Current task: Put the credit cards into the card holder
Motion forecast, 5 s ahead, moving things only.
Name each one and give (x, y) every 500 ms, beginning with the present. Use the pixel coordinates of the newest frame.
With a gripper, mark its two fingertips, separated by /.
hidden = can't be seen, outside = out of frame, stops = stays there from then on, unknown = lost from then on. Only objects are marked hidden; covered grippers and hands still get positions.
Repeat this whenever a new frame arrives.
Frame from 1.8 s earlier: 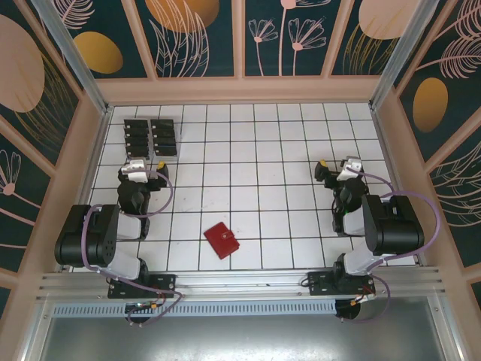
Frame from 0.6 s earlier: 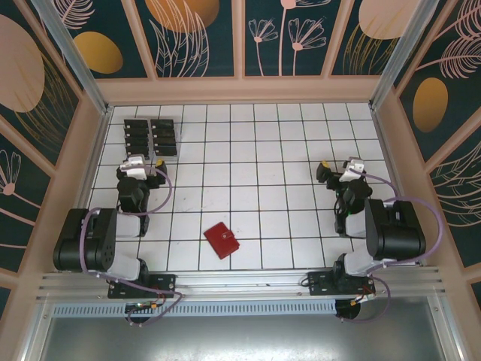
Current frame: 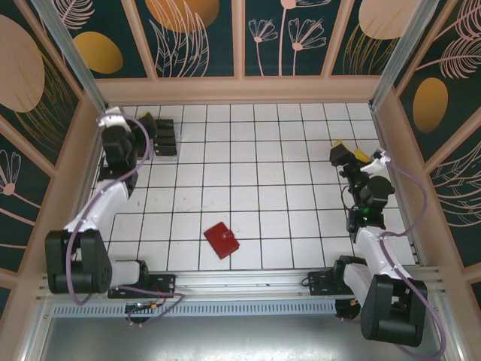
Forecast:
clear rack of black cards: (152, 140) (152, 140) (152, 140) (152, 140) (162, 142) (185, 149) (207, 157) (225, 163) (225, 163) (225, 163) (231, 164)
robot's left gripper: (118, 125)/(144, 115) (109, 102)/(132, 89) (111, 117)/(129, 103) (123, 121)/(139, 108) (131, 128)/(145, 115) (155, 133)/(168, 121) (181, 144)/(193, 133) (190, 145)/(204, 133) (176, 148)/(194, 137) (188, 157)/(205, 149) (202, 160)/(217, 152)
robot's right gripper: (339, 141)/(355, 150) (282, 175)/(300, 179) (276, 183)/(296, 188) (275, 180)/(295, 184) (276, 181)/(296, 185) (279, 179)/(300, 184) (281, 182)/(301, 188) (278, 185)/(296, 191) (266, 200)/(283, 202) (264, 203)/(282, 204) (265, 204)/(283, 206)

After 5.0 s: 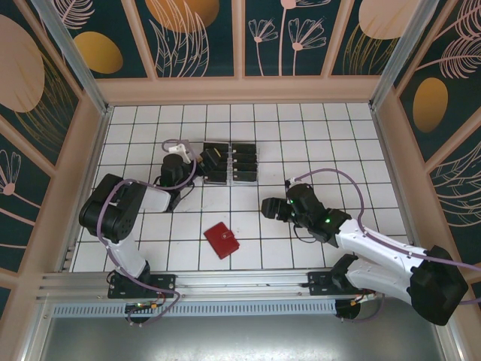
red card holder wallet: (222, 240) (222, 240) (222, 240) (228, 233) (234, 227) (240, 220) stops
robot's left gripper: (202, 159)/(217, 152) (187, 156)/(203, 144) (169, 178)/(188, 165) (169, 184)/(188, 171) (172, 185)/(193, 174) (177, 187)/(197, 176) (186, 199)/(209, 192) (190, 198)/(213, 193) (201, 198)/(226, 196) (205, 204)/(230, 203) (207, 206)/(232, 207)
robot's right gripper: (265, 204)/(283, 206) (249, 213)/(266, 211) (221, 234)/(236, 226) (222, 234)/(236, 226) (239, 211)/(253, 208) (235, 214)/(248, 210) (238, 218)/(250, 215) (242, 216)/(249, 214) (246, 216)/(246, 215) (249, 218)/(249, 218) (250, 214)/(252, 214)

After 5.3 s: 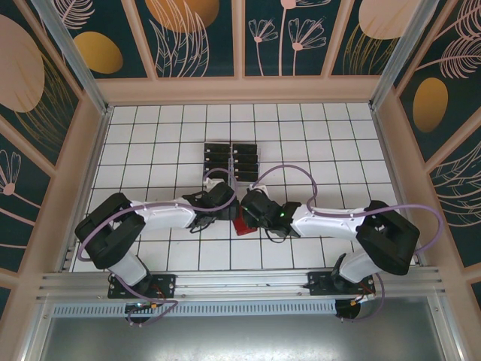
red card holder wallet: (243, 219) (243, 219) (243, 219) (244, 217) (245, 214) (246, 214) (246, 214) (246, 212) stops
robot's right gripper: (247, 213)/(254, 212) (246, 216)/(256, 214) (245, 218)/(255, 215) (247, 215)/(253, 213) (251, 210)/(251, 210) (246, 209)/(255, 207) (244, 213)/(252, 210) (245, 209)/(251, 206) (250, 207)/(250, 207) (246, 205)/(246, 205) (251, 201)/(261, 200)

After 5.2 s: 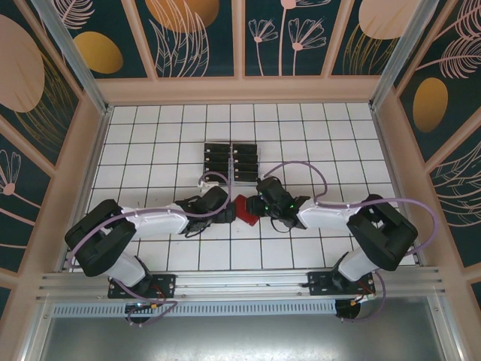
red card holder wallet: (247, 210) (245, 211) (242, 216) (240, 218) (240, 218) (240, 218) (240, 218) (240, 218) (240, 217) (236, 214) (233, 210)
robot's left gripper: (205, 209)/(230, 209) (205, 207)/(230, 207) (204, 207)/(229, 207) (199, 212)/(225, 212) (197, 216)/(222, 216) (198, 216)/(223, 217) (199, 216)/(224, 216) (204, 207)/(229, 207) (202, 206)/(227, 205) (205, 206)/(229, 205) (209, 202)/(232, 199)
robot's right gripper: (249, 203)/(258, 203) (248, 211)/(256, 211) (242, 225)/(251, 224) (246, 210)/(257, 210) (250, 206)/(260, 207) (244, 207)/(254, 209) (245, 201)/(256, 203) (248, 209)/(260, 210) (248, 218)/(259, 220) (245, 217)/(248, 217) (245, 209)/(245, 209)

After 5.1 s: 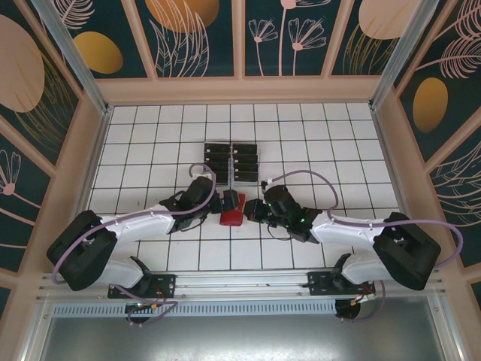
robot's left gripper: (212, 200)/(234, 197) (217, 196)/(234, 189) (223, 197)/(233, 191) (227, 193)/(231, 191) stops
robot's right gripper: (244, 207)/(244, 207) (243, 206)/(244, 206) (243, 206)/(243, 206) (242, 205)/(242, 205) (237, 196)/(246, 198) (229, 198)/(239, 199) (230, 201)/(240, 202) (233, 204)/(244, 205) (231, 207)/(242, 207) (229, 205)/(237, 205) (237, 203)/(237, 203)

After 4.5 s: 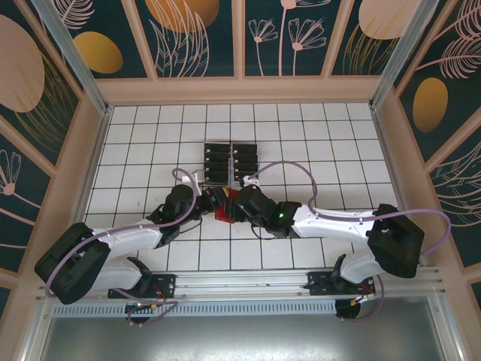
red card holder wallet: (227, 205) (228, 205) (226, 209) (225, 219) (228, 220) (229, 220) (229, 221) (230, 223) (230, 225) (237, 227) (244, 227)
robot's left gripper: (226, 192)/(227, 191) (226, 192)/(227, 191) (224, 196)/(225, 196) (217, 210)/(223, 207) (210, 208)/(227, 202) (212, 207)/(229, 202) (215, 207)/(233, 202) (215, 208)/(232, 204) (210, 208)/(226, 204) (199, 220)/(215, 215) (199, 218)/(217, 212)
robot's right gripper: (229, 205)/(237, 205) (237, 203)/(237, 203) (247, 208)/(247, 208) (244, 215)/(244, 215) (240, 213)/(240, 213) (238, 211)/(238, 211) (238, 210)/(238, 210) (238, 210)/(238, 210) (243, 211)/(243, 211) (249, 214)/(249, 214) (257, 211)/(257, 211)

